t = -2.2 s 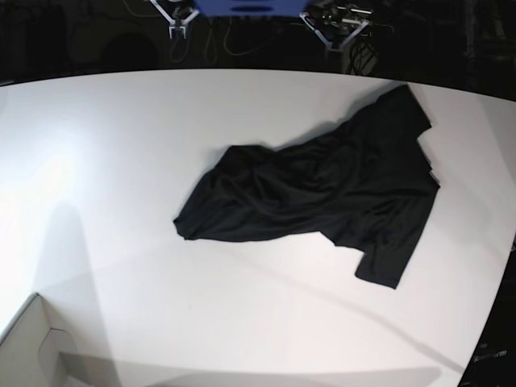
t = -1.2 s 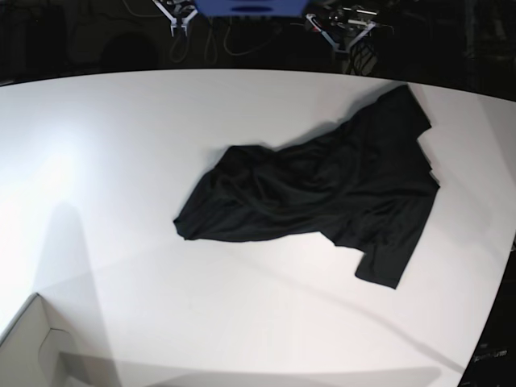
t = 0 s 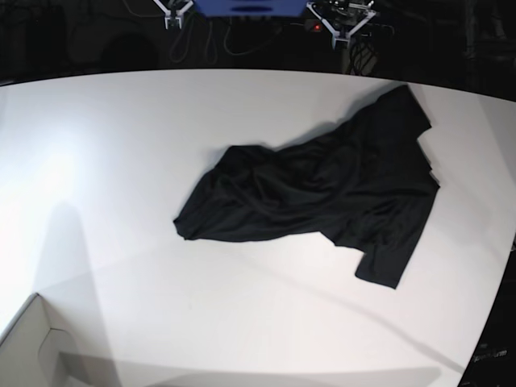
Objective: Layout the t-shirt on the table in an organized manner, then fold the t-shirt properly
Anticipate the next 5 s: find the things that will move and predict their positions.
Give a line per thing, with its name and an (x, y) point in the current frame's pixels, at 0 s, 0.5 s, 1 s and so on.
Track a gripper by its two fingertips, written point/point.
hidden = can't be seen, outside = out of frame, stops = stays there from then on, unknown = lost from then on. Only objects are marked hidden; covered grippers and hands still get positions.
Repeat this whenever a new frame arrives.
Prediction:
robot's left gripper: (332, 17)/(332, 17) (343, 9)/(343, 9) (347, 20)/(347, 20) (375, 31)/(375, 31) (382, 56)/(382, 56) (413, 89)/(413, 89) (417, 100)/(417, 100) (430, 107)/(412, 108) (437, 114)/(418, 116) (435, 112)/(417, 114) (434, 105)/(416, 106)
robot's right gripper: outside outside outside (156, 10)/(155, 10) (149, 25)/(148, 25) (147, 56)/(146, 56) (178, 95)/(176, 96) (231, 114)/(230, 115) (245, 139)/(216, 146) (238, 175)/(209, 183) (238, 181)/(212, 188)

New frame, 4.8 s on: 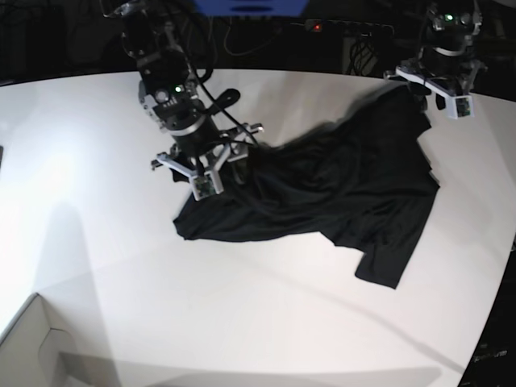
black t-shirt: (332, 189) (332, 188) (331, 188) (314, 182) (291, 176) (281, 174) (281, 173) (282, 173) (290, 184) (283, 184) (281, 183)
robot's left gripper: (434, 106)/(416, 108) (433, 104)/(415, 106) (433, 103)/(415, 105) (458, 106)/(441, 110) (454, 117)/(437, 120) (449, 148)/(415, 158) (416, 158)/(387, 170) (426, 211)/(426, 211) (442, 314)/(442, 314) (373, 356)/(353, 363) (369, 268)/(350, 271)
robot's right gripper: (238, 180)/(212, 188) (233, 181)/(216, 186) (224, 182)/(221, 183) (157, 171)/(154, 171) (123, 156)/(120, 156) (133, 138)/(130, 138) (133, 134)/(130, 134) (131, 136)/(129, 136) (130, 135)/(128, 135) (132, 129)/(130, 129) (133, 124)/(130, 124)

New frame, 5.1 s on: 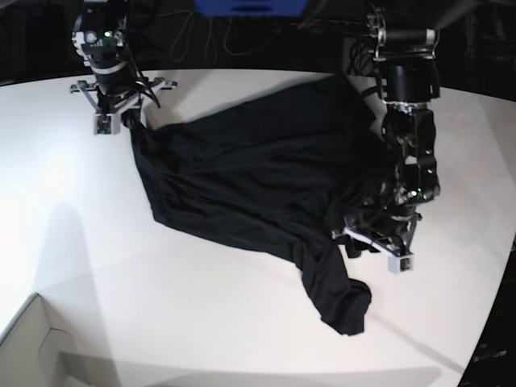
black t-shirt: (281, 183) (281, 183) (286, 185) (296, 186) (295, 185) (294, 184) (293, 184) (292, 183) (295, 184) (308, 187) (322, 191)
robot's left gripper: (367, 251)/(348, 254) (358, 230)/(346, 232) (414, 241)/(412, 241) (458, 187)/(456, 188) (497, 151)/(486, 163) (489, 192)/(476, 204) (454, 201)/(437, 209) (447, 181)/(431, 188) (430, 186)/(430, 186) (485, 293)/(484, 293) (481, 322)/(480, 322)
robot's right gripper: (133, 124)/(131, 124) (134, 127)/(131, 127) (139, 123)/(136, 123) (143, 140)/(141, 139) (129, 127)/(126, 127) (131, 119)/(126, 119) (140, 117)/(116, 116) (141, 132)/(117, 130) (141, 134)/(116, 132) (139, 138)/(115, 136) (137, 138)/(112, 137)

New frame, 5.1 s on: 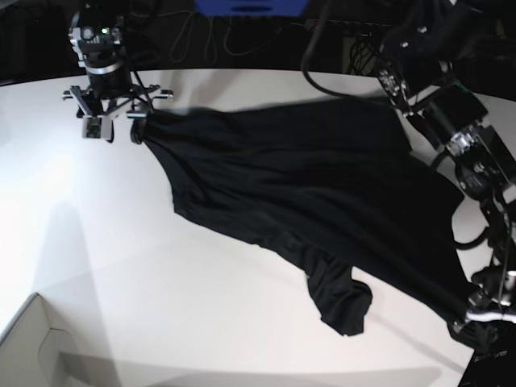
black t-shirt: (325, 192) (327, 204) (329, 216) (327, 213) (327, 212) (328, 213) (329, 213) (305, 213) (284, 212) (271, 210) (265, 210)
robot's left gripper: (481, 335)/(481, 335) outside outside (426, 334)/(406, 338) (438, 209)/(420, 216) (412, 181)/(394, 186) (409, 176)/(398, 179) (410, 160)/(398, 162) (406, 174)/(393, 175) (403, 165)/(382, 169) (409, 202)/(380, 212)
robot's right gripper: (137, 138)/(112, 137) (143, 140)/(119, 138) (151, 143)/(126, 142) (156, 142)/(128, 142) (198, 185)/(167, 187) (207, 211)/(179, 212) (220, 210)/(192, 213) (191, 216)/(188, 216) (98, 241)/(95, 240) (85, 224)/(56, 213) (117, 169)/(85, 162)

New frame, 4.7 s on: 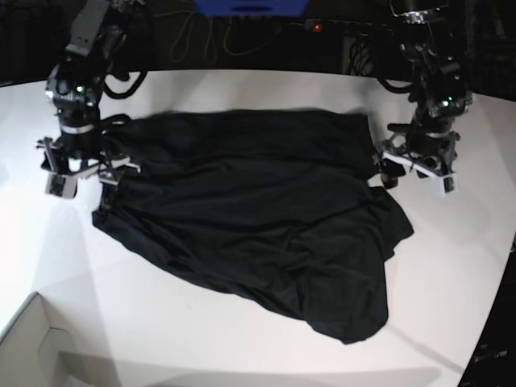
black t-shirt: (265, 210) (265, 210) (265, 210) (264, 212) (264, 214) (265, 215) (266, 216) (266, 216) (266, 216) (263, 220) (277, 213)
robot's left gripper: (415, 174)/(385, 182) (405, 195)/(377, 206) (392, 206)/(392, 206) (429, 281)/(428, 281) (456, 245)/(456, 245) (464, 258)/(464, 258) (382, 297)/(369, 300) (412, 180)/(388, 186) (387, 162)/(372, 165) (386, 187)/(386, 187) (449, 182)/(449, 182)
robot's right gripper: (103, 205)/(72, 196) (116, 161)/(84, 154) (120, 156)/(88, 149) (120, 156)/(88, 149) (121, 158)/(89, 151) (155, 159)/(122, 156) (166, 133)/(133, 132) (167, 133)/(134, 132) (167, 139)/(134, 137) (167, 139)/(133, 138) (162, 143)/(128, 142)

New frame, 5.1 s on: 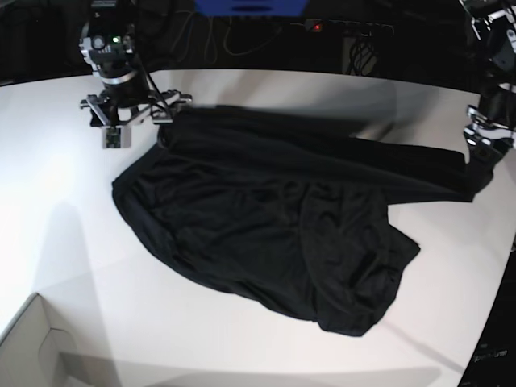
black t-shirt: (281, 211) (286, 210) (291, 209) (289, 207) (285, 203) (272, 194) (270, 194) (270, 194) (274, 193) stops
robot's left gripper: (472, 187)/(471, 187) (489, 181)/(489, 181) (450, 159)/(450, 160) (433, 151)/(432, 151) (428, 140)/(415, 147) (459, 157)/(446, 167) (421, 141)/(405, 150) (411, 150)/(404, 154) (465, 171)/(465, 171) (510, 151)/(509, 151) (471, 168)/(470, 168)
robot's right gripper: (162, 143)/(129, 142) (173, 141)/(139, 141) (223, 123)/(189, 128) (224, 110)/(192, 113) (202, 113)/(200, 113) (144, 115)/(142, 115) (144, 121)/(142, 121) (144, 126)/(142, 126) stops

